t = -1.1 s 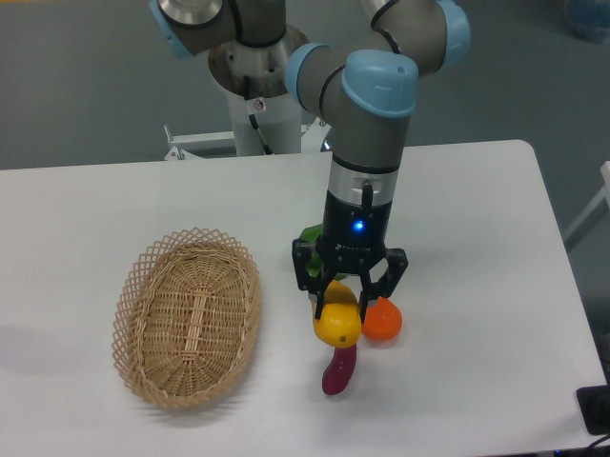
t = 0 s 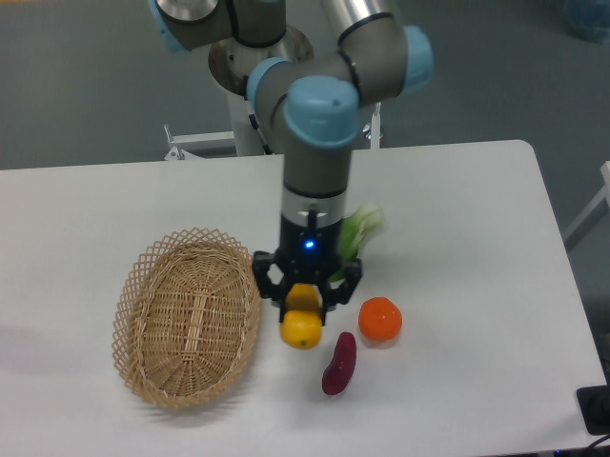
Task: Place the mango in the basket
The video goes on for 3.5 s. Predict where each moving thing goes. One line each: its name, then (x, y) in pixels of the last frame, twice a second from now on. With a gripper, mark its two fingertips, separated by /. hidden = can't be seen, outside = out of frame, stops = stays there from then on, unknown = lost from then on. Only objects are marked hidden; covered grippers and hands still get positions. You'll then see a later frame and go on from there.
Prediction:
yellow mango: (301, 317) (245, 316) (198, 321) (179, 323) (174, 323) stops
gripper: (323, 321)/(288, 318) (264, 315)/(231, 313) (213, 321)/(179, 319) (195, 323)/(163, 319) (200, 322)/(152, 316) (210, 325)/(155, 320) (268, 312)/(211, 304) (333, 280)/(278, 261)

